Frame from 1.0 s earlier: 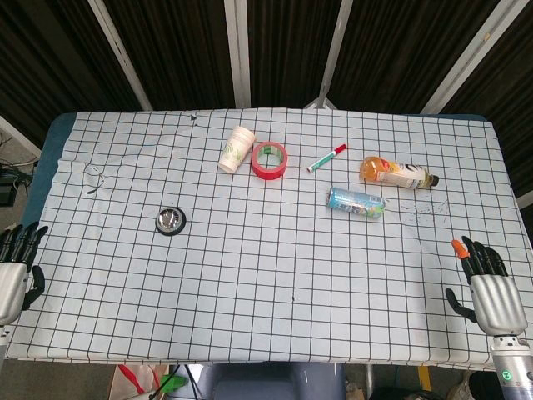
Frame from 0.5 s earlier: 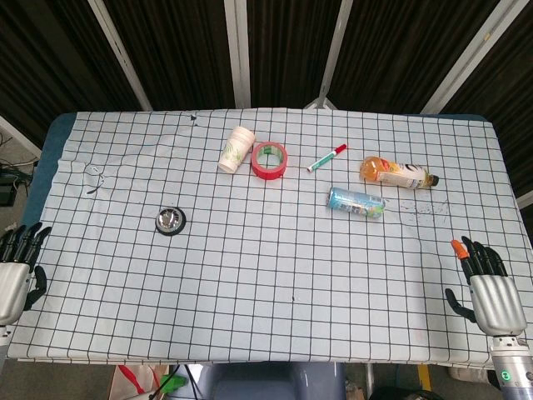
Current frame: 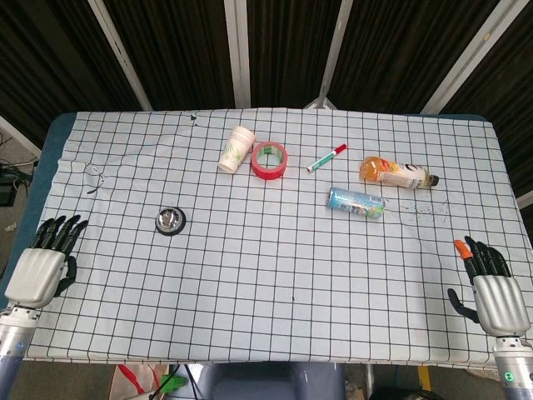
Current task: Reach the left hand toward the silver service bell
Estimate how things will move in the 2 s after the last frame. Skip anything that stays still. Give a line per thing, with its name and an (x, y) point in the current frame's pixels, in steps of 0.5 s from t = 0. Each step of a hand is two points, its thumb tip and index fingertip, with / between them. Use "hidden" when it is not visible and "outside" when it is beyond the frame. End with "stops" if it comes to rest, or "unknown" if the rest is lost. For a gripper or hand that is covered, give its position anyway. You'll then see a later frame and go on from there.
left hand: (72, 258)/(87, 222) (125, 233)/(141, 204) (167, 223)/(183, 199) (180, 226)/(195, 204) (178, 221)/(195, 196)

